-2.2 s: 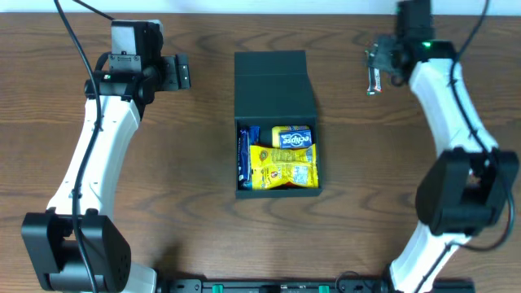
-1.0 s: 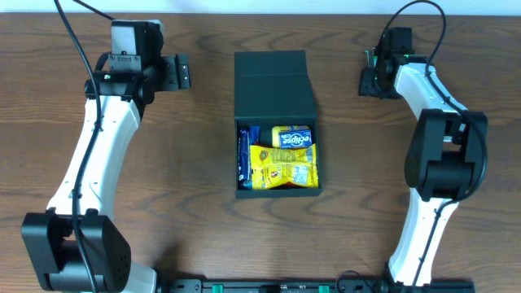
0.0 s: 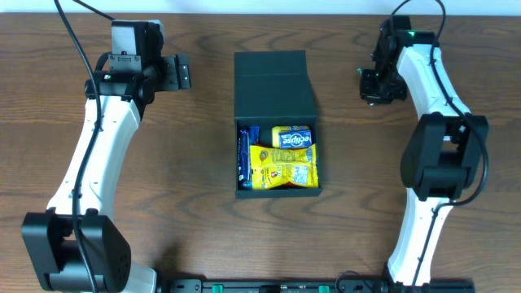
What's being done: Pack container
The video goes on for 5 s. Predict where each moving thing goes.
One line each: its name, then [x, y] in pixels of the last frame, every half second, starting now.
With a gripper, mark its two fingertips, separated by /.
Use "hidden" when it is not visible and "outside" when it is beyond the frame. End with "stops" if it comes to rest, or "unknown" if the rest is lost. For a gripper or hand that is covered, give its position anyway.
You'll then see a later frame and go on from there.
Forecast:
green wrapped snack bar: [368, 85] [342, 94] [309, 119] [271, 139] [256, 150] stops
robot's left gripper: [144, 70]/[184, 67] [144, 70]/[184, 67] [144, 70]/[184, 67] [144, 70]/[184, 67] [144, 72]/[184, 69] [145, 73]/[182, 70] [181, 84]/[182, 83] [220, 107]/[220, 107] [233, 100]/[234, 100] [225, 102]/[225, 101] [230, 105]/[231, 104]
robot's right gripper: [370, 102]/[372, 102] [362, 94]/[364, 94] [324, 128]/[325, 128] [271, 156]/[272, 156] [250, 169]/[265, 172] [249, 154]/[263, 155] [344, 85]/[344, 85] [332, 96]/[332, 96] [324, 103]/[324, 103] [320, 105]/[320, 105] [312, 105]/[312, 105]

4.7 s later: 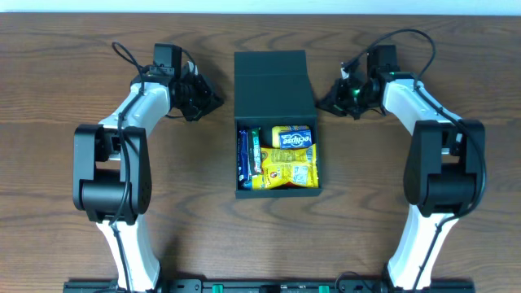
dark green box with hinged lid: [277, 125] [276, 125] [276, 121] [277, 119] [279, 129] [278, 158] stops
robot's left gripper: [222, 102]/[222, 102] [233, 103]/[234, 102] [239, 92]/[240, 92] [244, 74]/[245, 74] [240, 80]/[240, 80] [234, 86]/[235, 86] [219, 100]/[219, 100] [214, 125]/[215, 125] [189, 181]/[224, 189] [185, 182]/[224, 191] [161, 175]/[203, 180]
robot's right gripper: [317, 104]/[317, 104] [312, 105]/[312, 105] [308, 103]/[308, 103] [312, 89]/[312, 89] [322, 89]/[322, 89] [329, 101]/[329, 101] [354, 101]/[354, 101] [365, 117]/[365, 117] [345, 198]/[382, 185] stops

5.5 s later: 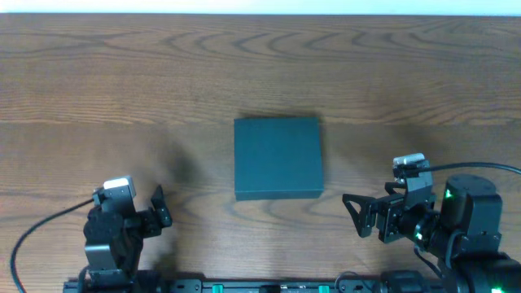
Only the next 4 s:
robot's left gripper: [117, 197]/[159, 188] [124, 203]/[164, 195] stops
robot's right gripper: [345, 197]/[383, 187] [345, 197]/[383, 187] [345, 197]/[383, 187] [345, 197]/[383, 187] [345, 197]/[383, 187] [356, 195]/[399, 184] [337, 214]/[374, 201] [333, 216]/[370, 202] [333, 216]/[370, 202]

